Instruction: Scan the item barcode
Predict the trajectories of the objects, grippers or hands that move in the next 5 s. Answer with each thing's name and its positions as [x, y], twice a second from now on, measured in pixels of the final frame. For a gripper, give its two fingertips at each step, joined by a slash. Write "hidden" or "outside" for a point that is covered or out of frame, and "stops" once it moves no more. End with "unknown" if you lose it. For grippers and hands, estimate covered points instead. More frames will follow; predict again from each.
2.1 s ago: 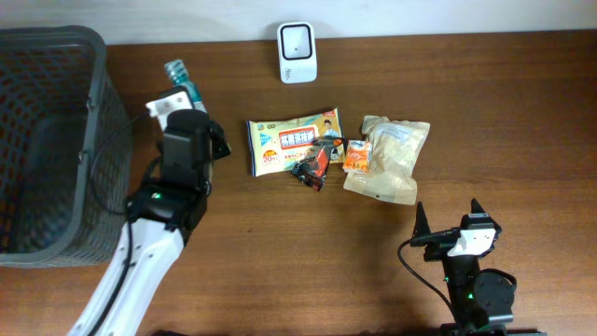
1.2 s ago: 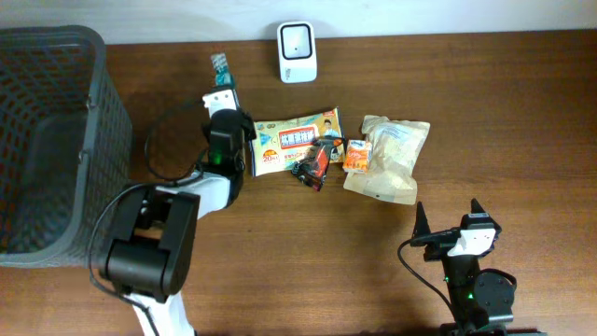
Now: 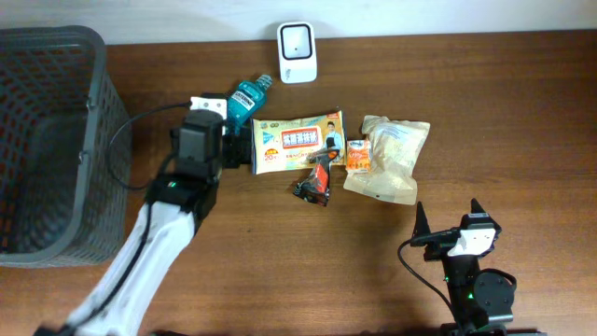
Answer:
robot's left gripper: [193, 128]/[241, 129] [207, 155]/[255, 163] [211, 167]/[258, 176] [211, 171]/[258, 179] [213, 173]/[259, 182] [223, 176]/[267, 187] [210, 152]/[256, 164] [216, 47]/[261, 72] [240, 40]/[277, 61] [249, 72]/[278, 94] [233, 98]/[261, 118]

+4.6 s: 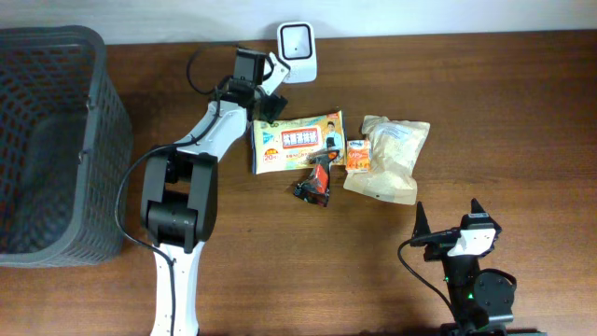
blue mouthwash bottle: hidden hidden [237, 114] [237, 114] [238, 114] [240, 116] [239, 115] [236, 106] [229, 94] [189, 94] [178, 113]
robot's left gripper: [249, 81]/[277, 102] [229, 104]/[255, 122] [223, 79]/[251, 97] [225, 95]/[255, 114] [227, 100]/[255, 118] [232, 111]/[259, 127] [235, 106]/[257, 116] [232, 107]/[256, 113] [220, 89]/[247, 91] [174, 90]/[206, 90] [169, 116]/[199, 112]

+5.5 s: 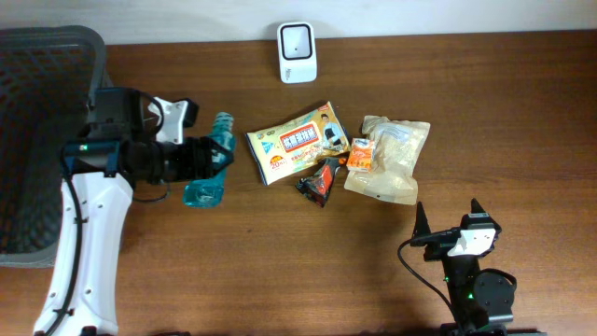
blue mouthwash bottle: [211, 163] [220, 180] [228, 188] [236, 196] [242, 201] stops
robot's left gripper: [208, 161]/[231, 157] [217, 179]/[241, 175] [239, 199]/[264, 201] [236, 195]/[262, 198] [238, 195]/[264, 198] [246, 198]/[270, 200] stops
robot's right gripper: [419, 203]/[469, 199] [418, 199]/[468, 194] [390, 209]/[428, 191] [369, 156]/[374, 142] [323, 149]/[330, 180] [290, 140]/[297, 167] [271, 148]/[278, 173] [268, 153]/[273, 172] [263, 158]/[267, 172] [263, 159]/[267, 171] [264, 158]/[265, 165]

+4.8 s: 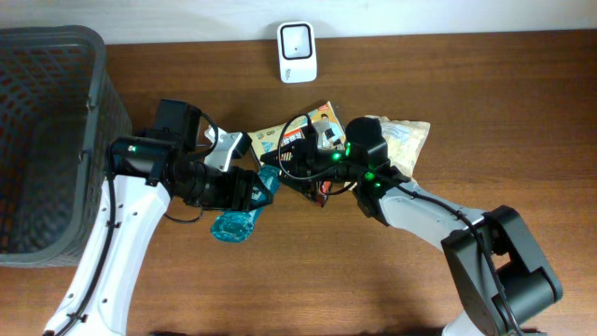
blue mouthwash bottle: [246, 203] [244, 197] [268, 190] [292, 183] [380, 156] [484, 123] [474, 113] [463, 102] [457, 97] [452, 91] [451, 83]
robot's left gripper: [245, 198]/[270, 198] [241, 190]/[268, 193] [223, 153]/[256, 160] [202, 145]/[241, 151] [193, 147]/[234, 152] stops
robot's right gripper: [264, 161]/[267, 170] [265, 152]/[266, 157] [276, 146]/[278, 150] [294, 155]/[299, 158] [391, 91]/[399, 93] [503, 87]/[510, 90] [508, 65]/[514, 69] [487, 64]/[493, 67] [468, 72]/[479, 76] [471, 53]/[480, 57] [471, 48]/[479, 52]

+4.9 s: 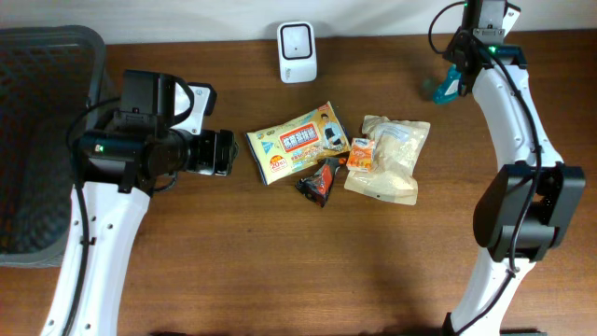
blue mouthwash bottle: [451, 81] [447, 92] stops
robot's left gripper: [193, 144]/[236, 148] [193, 143]/[236, 147] [193, 143]/[236, 148] [192, 143]/[237, 148] [196, 151]/[244, 156] [212, 173]/[257, 176] stops
robot's right gripper: [471, 47]/[480, 50] [465, 60]/[473, 64] [456, 67]/[479, 77] [458, 49]/[500, 68] [485, 83]/[539, 113] [434, 146]/[485, 171] [327, 169]/[374, 171] [293, 169]/[338, 169] [287, 181]/[330, 183] [285, 179]/[327, 181] [264, 152]/[303, 154]

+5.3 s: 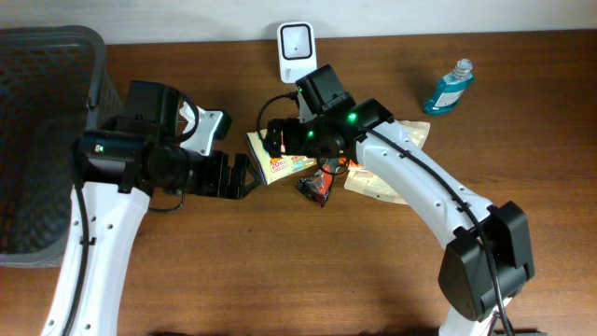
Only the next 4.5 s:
red and black packet: [320, 180] [320, 180] [320, 180] [320, 180] [320, 180] [319, 182] [317, 188] [317, 188] [340, 193] [378, 189]
small orange packet: [361, 155] [361, 155] [361, 155] [361, 155] [361, 155] [362, 155] [365, 157] [365, 158] [369, 158] [400, 150]
beige translucent pouch: [388, 160] [388, 160] [388, 160] [388, 160] [388, 160] [389, 160] [392, 161] [392, 161] [392, 161] [421, 152]
robot's right gripper: [266, 144]/[306, 145] [291, 144]/[332, 146] [314, 116]/[355, 120] [311, 105]/[348, 101] [317, 119]/[343, 117] [334, 137]/[346, 137] [325, 128]/[354, 130] [313, 170]/[315, 170] [329, 190]/[329, 190] [367, 167]/[367, 167]

